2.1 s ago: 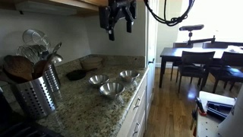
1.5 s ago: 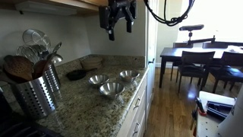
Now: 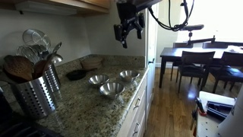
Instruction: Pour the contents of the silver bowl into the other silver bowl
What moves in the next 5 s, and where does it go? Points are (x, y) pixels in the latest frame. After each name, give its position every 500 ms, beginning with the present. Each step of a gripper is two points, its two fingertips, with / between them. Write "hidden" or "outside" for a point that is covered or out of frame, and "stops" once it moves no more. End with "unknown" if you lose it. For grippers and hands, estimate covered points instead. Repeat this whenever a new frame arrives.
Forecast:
gripper: (138, 38)/(125, 47) (150, 47)/(137, 53) (151, 50)/(137, 54) (151, 51)/(137, 55) (153, 57)/(140, 60) (149, 65)/(137, 68) (147, 69)/(136, 71) (144, 69)/(133, 70) (143, 71)/(132, 73) (144, 73)/(133, 75) (143, 73)/(132, 75)

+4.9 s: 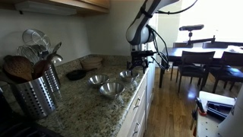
silver bowl: (129, 76) (129, 76) (129, 75) (127, 73) (126, 72) (124, 71) (122, 70) (121, 64) (118, 63) (112, 62) (107, 65)
gripper: (143, 73)/(132, 75) (141, 74)/(132, 75) (138, 75)/(134, 76) (135, 74)/(134, 74) (134, 71)/(133, 71) (131, 71)/(131, 71) (130, 69)/(129, 69) (129, 61)/(128, 62) (126, 61)/(125, 62) (121, 59)/(120, 59) (114, 62)/(113, 62)

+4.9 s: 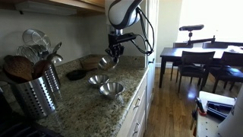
silver bowl: (108, 64) (104, 67) (102, 68) stops
gripper: (116, 61)/(115, 61) (112, 64)/(111, 64) (109, 64)/(108, 64) (108, 64)/(107, 64) (108, 63)/(107, 63) (108, 62)/(107, 63) (107, 63)/(106, 64) (107, 62)/(106, 63) (106, 61)/(105, 62) (105, 61)/(104, 62) (105, 59)/(105, 60)

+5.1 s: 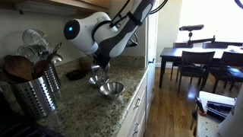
silver bowl: (101, 67) (101, 67) (100, 67) (99, 67) (99, 68) (98, 68) (99, 68) (102, 64) (109, 58) (118, 57) (121, 63)
gripper: (105, 59)/(105, 60) (105, 58)/(104, 59) (105, 58)/(105, 59) (104, 58)/(104, 59) (102, 58)/(101, 59) (101, 57)/(101, 58) (101, 59)/(101, 60) (105, 56)/(105, 56) (115, 49)/(115, 50) (125, 52)/(124, 52) (129, 59)/(128, 59)

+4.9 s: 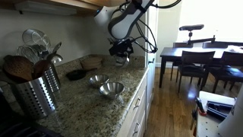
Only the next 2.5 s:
silver bowl: (121, 62) (121, 69) (120, 75) stops
gripper: (129, 58)/(128, 58) (128, 67)/(127, 67) (129, 73)/(128, 73) (127, 74)/(126, 74) (132, 75)/(125, 76) (135, 71)/(124, 73)

